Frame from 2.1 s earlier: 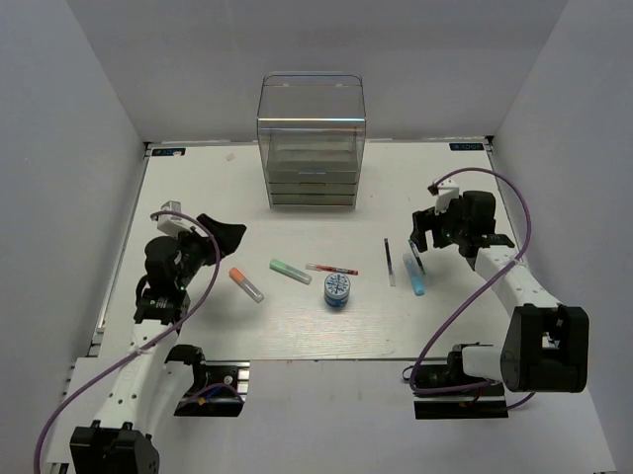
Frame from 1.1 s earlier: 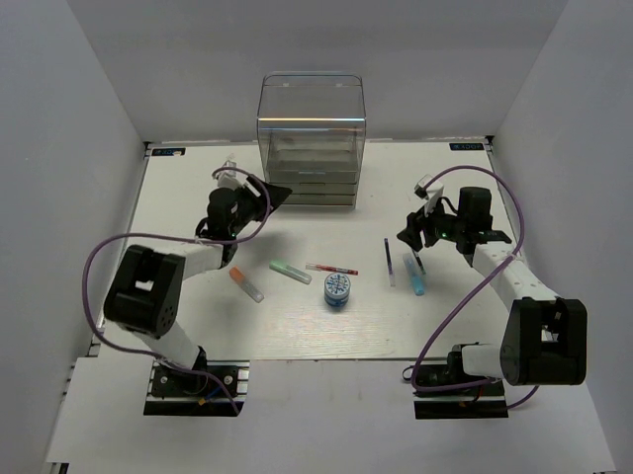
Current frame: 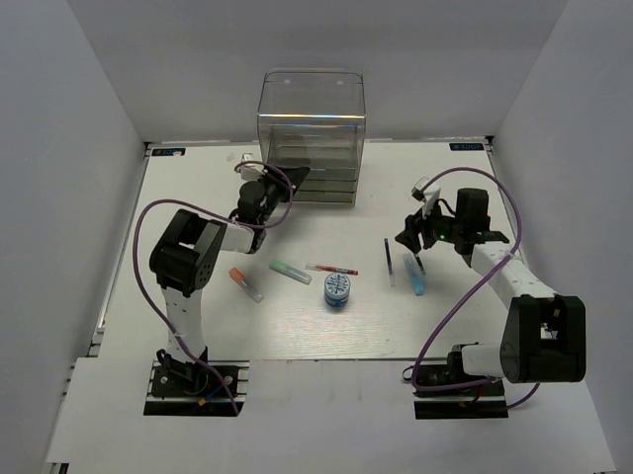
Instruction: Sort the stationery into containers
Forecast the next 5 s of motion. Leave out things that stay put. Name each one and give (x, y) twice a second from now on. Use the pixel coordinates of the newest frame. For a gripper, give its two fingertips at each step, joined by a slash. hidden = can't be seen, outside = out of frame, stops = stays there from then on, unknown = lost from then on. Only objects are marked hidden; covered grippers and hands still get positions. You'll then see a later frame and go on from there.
blue jar with patterned lid: (336, 290) (336, 290) (336, 290) (336, 290) (336, 290) (336, 290) (336, 290) (336, 290) (333, 280) (330, 237) (334, 200)
robot's left gripper: (303, 172)/(306, 167) (304, 168)/(305, 167) (303, 172)/(304, 171) (305, 171)/(306, 170) (306, 164)/(306, 163) (306, 162)/(306, 161) (306, 161)/(306, 160) stops
robot's right gripper: (395, 237)/(407, 225) (390, 255)/(401, 238) (384, 266)/(391, 245) (377, 273)/(382, 251) (371, 282)/(373, 252) (355, 295)/(350, 264) (344, 302)/(338, 272) (337, 298)/(332, 273) (335, 292)/(330, 269) (329, 242)/(332, 217) (328, 209)/(337, 187)

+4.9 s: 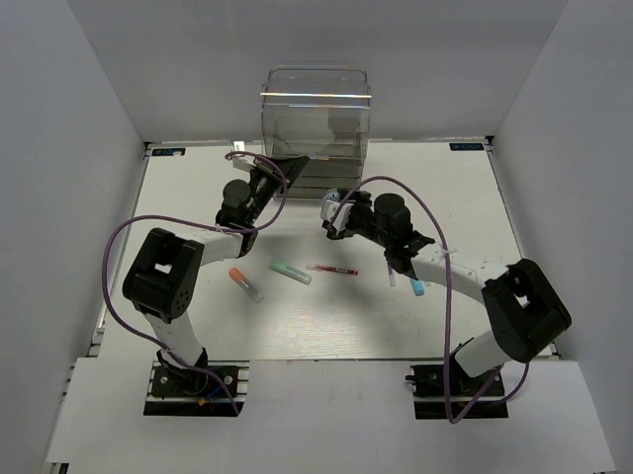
blue jar with patterned lid: (334, 202) (330, 185) (331, 163) (328, 149) (331, 148) (333, 146) (337, 141) stops
robot's left gripper: (306, 157)/(306, 156) (306, 155)/(307, 154) (307, 147)/(307, 146) (308, 142)/(308, 142) (308, 140)/(308, 140) (308, 142)/(308, 141) (308, 142)/(308, 141) (308, 148)/(308, 147) (307, 181)/(311, 176) (313, 191)/(318, 184) (316, 178)/(321, 172)
robot's right gripper: (329, 214)/(337, 191) (324, 197)/(334, 176) (322, 174)/(335, 154) (320, 158)/(335, 139) (323, 155)/(339, 138) (324, 153)/(341, 137) (321, 161)/(343, 140) (325, 195)/(331, 183) (341, 225)/(350, 207) (359, 225)/(370, 210) (365, 225)/(377, 210)

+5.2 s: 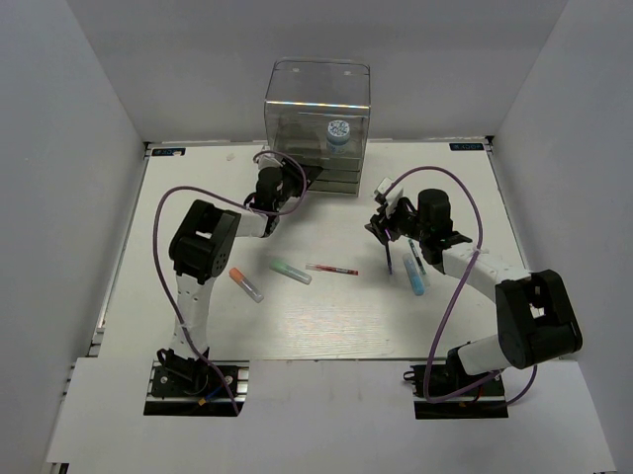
dark blue pen: (390, 262) (390, 262) (390, 262) (390, 262) (390, 262) (393, 260) (384, 229) (354, 193) (327, 178) (323, 167) (320, 181)
dark green pen: (419, 262) (419, 262) (419, 262) (419, 262) (419, 262) (423, 261) (434, 252) (440, 245) stops
blue highlighter: (413, 275) (413, 275) (413, 275) (413, 275) (413, 275) (420, 272) (435, 264) (441, 260) stops
robot's left gripper: (317, 174)/(321, 168) (318, 171)/(319, 170) (317, 190)/(318, 189) (313, 200)/(320, 190) (302, 198)/(314, 185) (276, 216)/(294, 199) (280, 234)/(299, 216) (288, 232)/(309, 226) (294, 233)/(314, 235) (297, 229)/(316, 235) (319, 239)/(336, 254)
robot's right gripper: (365, 225)/(377, 210) (366, 225)/(378, 210) (365, 238)/(379, 220) (379, 233)/(389, 225) (387, 247)/(394, 243) (385, 249)/(392, 244) (373, 240)/(374, 239) (332, 182)/(332, 181) (312, 169)/(312, 168) (307, 158)/(307, 156) (312, 180)/(314, 168)

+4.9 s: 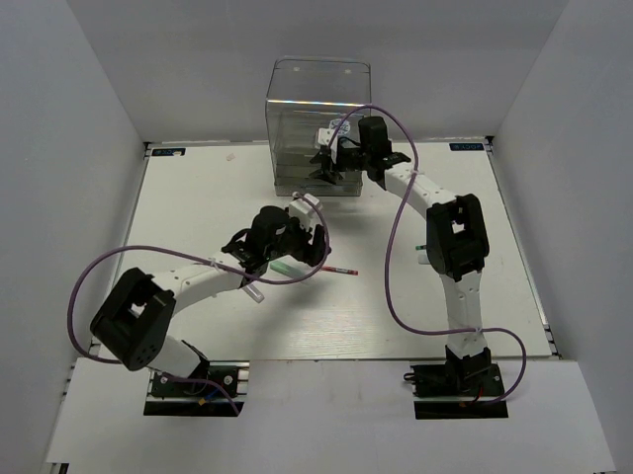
red pen: (332, 270) (332, 270) (334, 253) (337, 231) (333, 206) (321, 179) stops
robot's left gripper: (313, 236)/(331, 249) (329, 251)/(341, 270) (339, 261)/(344, 275) (339, 259)/(339, 259) (351, 182)/(351, 182) (337, 172)/(337, 172) (333, 168)/(334, 171) (330, 164)/(335, 178) (322, 151)/(343, 174) (281, 212)/(309, 209) (276, 222)/(302, 212)
robot's right gripper: (309, 175)/(310, 162) (355, 194)/(358, 185) (388, 216)/(391, 208) (398, 220)/(405, 208) (404, 228)/(404, 226) (404, 231)/(405, 228) (403, 235)/(406, 227) (404, 235)/(408, 226) (438, 224)/(442, 211) (444, 242)/(445, 229) (443, 244)/(442, 231)

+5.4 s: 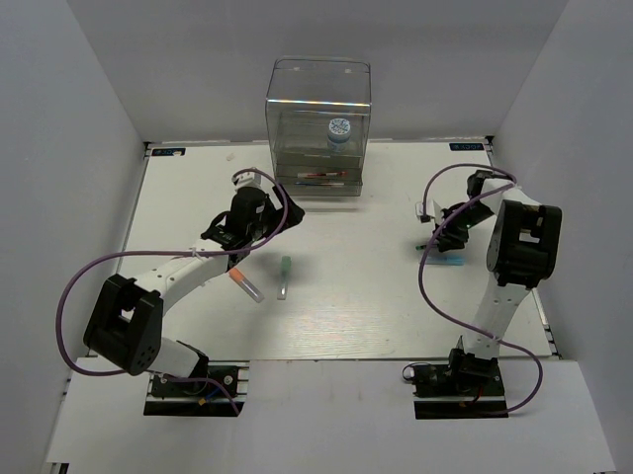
dark green pen: (440, 245) (426, 230) (382, 197) (334, 173) (321, 174) (320, 169) (320, 169) (318, 168) hidden hidden hidden
robot's left gripper: (276, 222)/(302, 212) (279, 222)/(303, 210) (283, 226)/(306, 216) (282, 228)/(304, 217) (281, 230)/(303, 219) (298, 227)/(298, 227) (312, 207)/(312, 207) (316, 181)/(316, 181) (317, 173)/(317, 173) (312, 189)/(319, 184) (313, 184)/(322, 175)
robot's right gripper: (440, 251)/(438, 240) (435, 245)/(435, 244) (369, 192)/(369, 191) (323, 169)/(323, 168) (315, 175)/(316, 166) (323, 175)/(323, 175) (365, 222)/(365, 222) (381, 234)/(381, 234) (387, 237)/(387, 237) stops

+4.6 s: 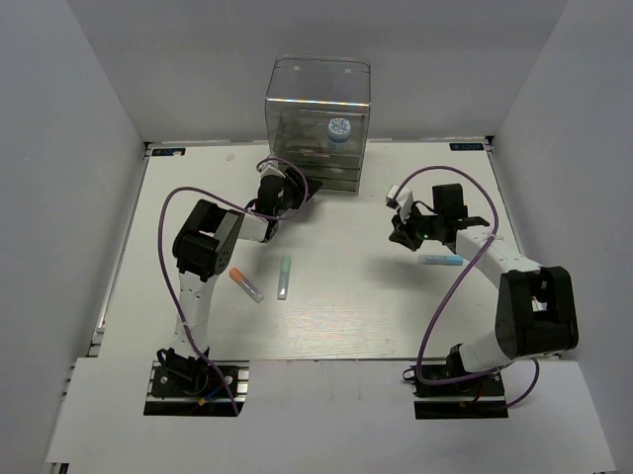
blue highlighter: (441, 260) (441, 260) (441, 260) (441, 260) (441, 260) (441, 260) (441, 260) (441, 260) (434, 248) (388, 210) (329, 175)
robot's left gripper: (311, 190)/(320, 183) (313, 184)/(320, 177) (313, 182)/(318, 176) (316, 178)/(316, 178) (312, 195)/(312, 195) (307, 208)/(315, 197) (290, 201)/(307, 191) (256, 225)/(283, 214) (248, 239)/(274, 225) (246, 245)/(272, 230) (242, 253)/(267, 235)
robot's right gripper: (389, 238)/(389, 237) (391, 239)/(391, 239) (392, 239)/(392, 238) (392, 242)/(392, 242) (392, 243)/(393, 241) (392, 253)/(399, 238) (420, 252)/(428, 236) (440, 268)/(443, 252) (440, 262)/(441, 256) (386, 207)/(386, 200) (317, 174)/(319, 167)

